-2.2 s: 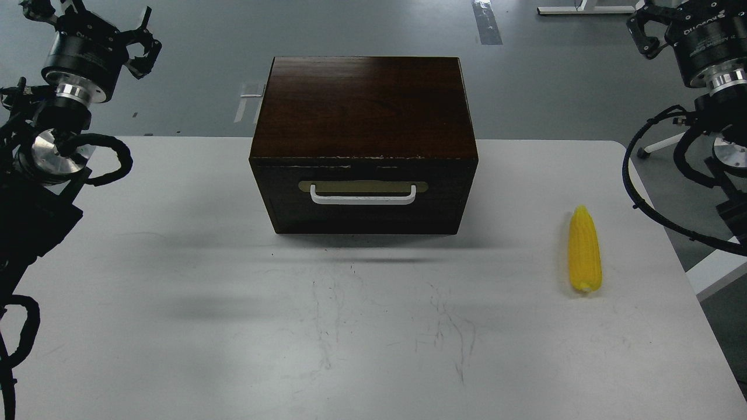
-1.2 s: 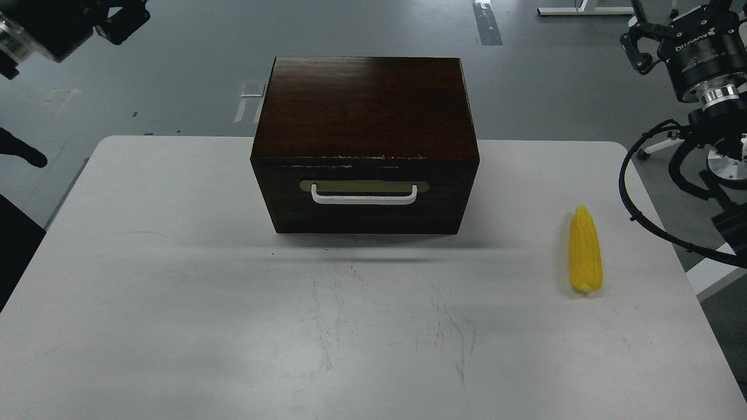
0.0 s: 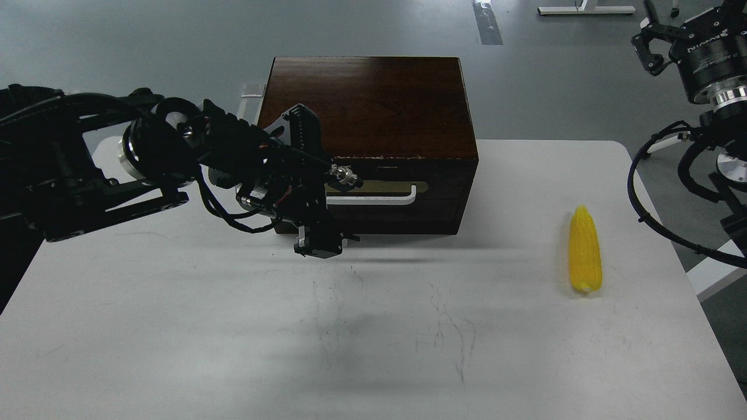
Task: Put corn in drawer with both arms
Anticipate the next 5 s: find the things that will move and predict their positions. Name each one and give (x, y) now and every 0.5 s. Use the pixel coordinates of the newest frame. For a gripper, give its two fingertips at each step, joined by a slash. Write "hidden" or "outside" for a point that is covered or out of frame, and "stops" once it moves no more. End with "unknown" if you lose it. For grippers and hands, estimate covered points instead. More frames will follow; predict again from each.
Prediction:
robot's left gripper: (354, 239)/(349, 191) (351, 232)/(344, 187) (350, 231)/(342, 188) (346, 244)/(340, 201) (352, 260)/(348, 216) (355, 265)/(353, 220) (359, 269)/(357, 224) (365, 279)/(364, 232) (376, 286)/(374, 236) (370, 268)/(366, 218) (362, 266)/(357, 217)
robot's right gripper: outside/(655, 2) outside/(667, 6) outside/(679, 14) stops

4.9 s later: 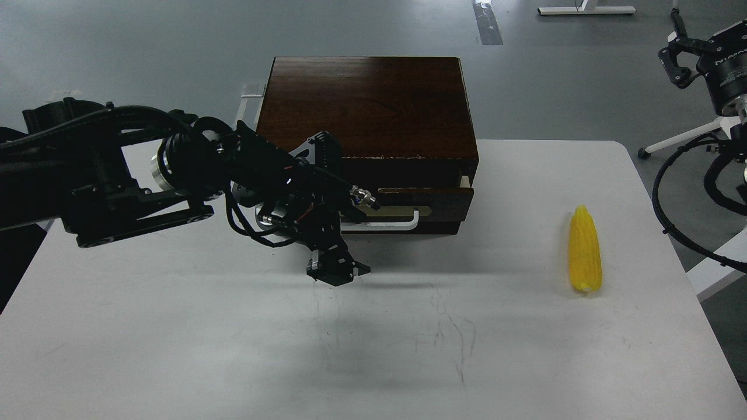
yellow corn cob: (585, 250) (585, 250) (585, 250) (585, 250) (585, 250) (585, 250) (585, 250) (585, 250) (585, 250) (582, 249) (577, 234)
robot's left gripper: (364, 267)/(360, 218) (362, 272)/(357, 223) (370, 279)/(368, 229) (369, 285)/(370, 233) (369, 293)/(372, 241) (369, 306)/(374, 252) (423, 227)/(409, 166) outside outside outside outside
robot's right gripper: outside/(683, 16) outside/(684, 15) outside/(692, 14) outside/(691, 14) outside/(692, 14) outside/(692, 14) outside/(708, 17) (692, 13)/(685, 66) (609, 184)/(649, 199) (561, 223)/(588, 231) (566, 217)/(566, 217)

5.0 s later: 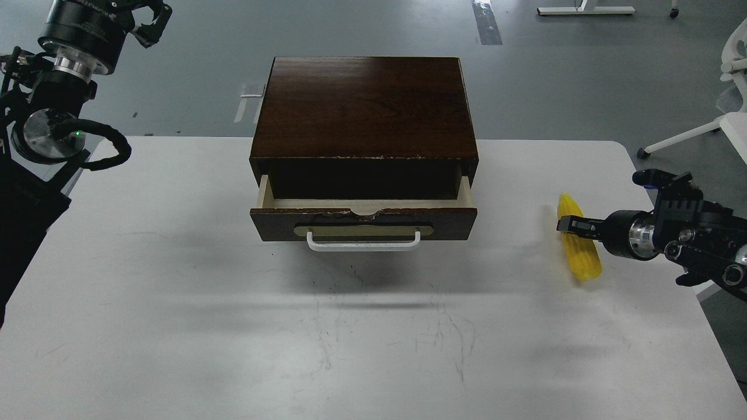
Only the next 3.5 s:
yellow corn cob: (579, 238) (511, 64) (400, 125) (383, 167) hidden hidden hidden hidden
robot's left gripper: outside outside outside outside outside outside outside outside/(159, 20)
robot's right gripper: (566, 219)/(566, 219) (489, 40)/(489, 40) (372, 128)/(372, 128) (367, 193)/(376, 150) (369, 198)/(382, 143) outside/(406, 9) outside outside/(641, 29)

